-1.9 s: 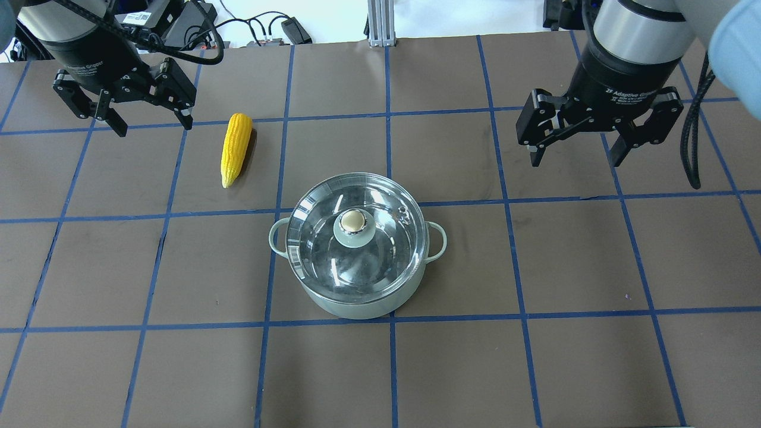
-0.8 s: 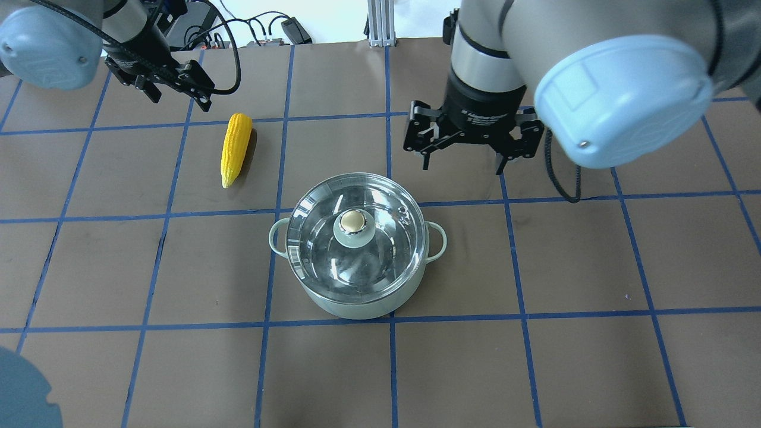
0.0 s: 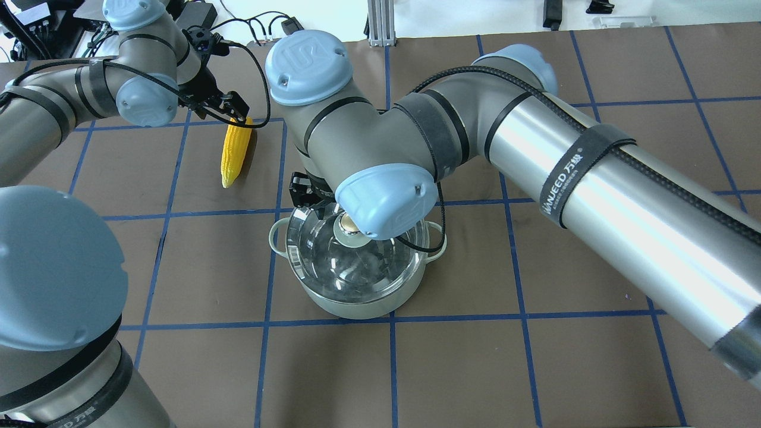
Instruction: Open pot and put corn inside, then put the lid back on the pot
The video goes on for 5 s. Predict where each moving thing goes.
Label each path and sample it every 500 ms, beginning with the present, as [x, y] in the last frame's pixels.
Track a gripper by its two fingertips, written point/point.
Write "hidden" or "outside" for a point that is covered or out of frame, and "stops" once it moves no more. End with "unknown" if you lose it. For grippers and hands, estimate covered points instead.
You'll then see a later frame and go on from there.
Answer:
yellow corn cob: [237, 150] [235, 152] [233, 154] [235, 151] [240, 144] [255, 145] [314, 190] [338, 235] [344, 243] stops
glass pot lid with knob: [357, 237] [356, 236] [356, 236] [388, 226] [444, 210] [495, 196] [516, 196] stops
robot's left gripper: [204, 114]/[240, 121] [211, 128]/[246, 132] [222, 140]/[247, 142] [220, 144]/[238, 144] [205, 131]/[224, 129] [244, 129]/[262, 126] [309, 179]/[327, 177] [329, 222]/[347, 220] [336, 226]/[355, 225] [321, 220]/[365, 216] [294, 194]/[345, 192]
robot's right gripper: [325, 212]/[378, 217] [327, 221]/[375, 225] [336, 225]/[366, 228] [342, 217]/[370, 220] [379, 195]/[411, 199] [477, 175]/[515, 179] [499, 177]/[538, 180] stops

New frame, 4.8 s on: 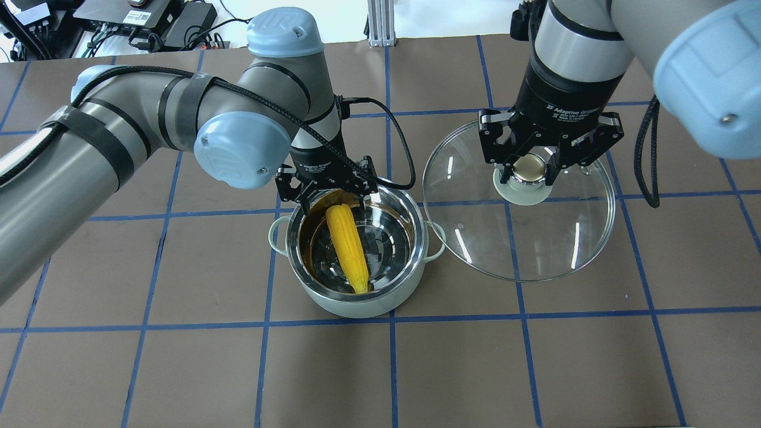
glass pot lid with knob: [520, 199] [510, 201] [441, 210] [376, 229] [358, 234] stops
robot's left gripper: [308, 209]/[358, 205] [254, 154]/[307, 154] [168, 118]/[228, 119] [156, 115]/[218, 117] [156, 116]/[217, 117] [155, 116]/[217, 117] [162, 117]/[223, 116] stops
robot's right gripper: [501, 179]/[541, 181] [496, 180]/[535, 183] [429, 189]/[465, 192] [357, 209]/[388, 213] [333, 215]/[363, 220] [334, 219]/[362, 224] stops

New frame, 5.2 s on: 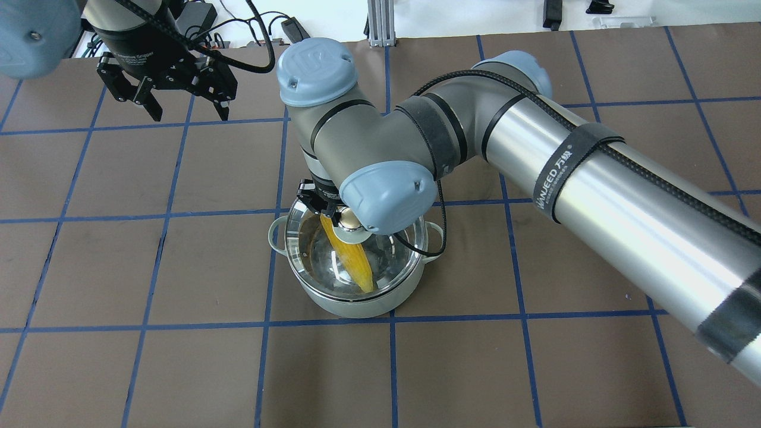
robot's right gripper: [339, 221]/[367, 225] [338, 223]/[366, 227] [338, 224]/[365, 228] [336, 223]/[367, 228] [334, 204]/[387, 211] [408, 163]/[471, 172] [499, 142]/[570, 150] [510, 143]/[582, 149] stops

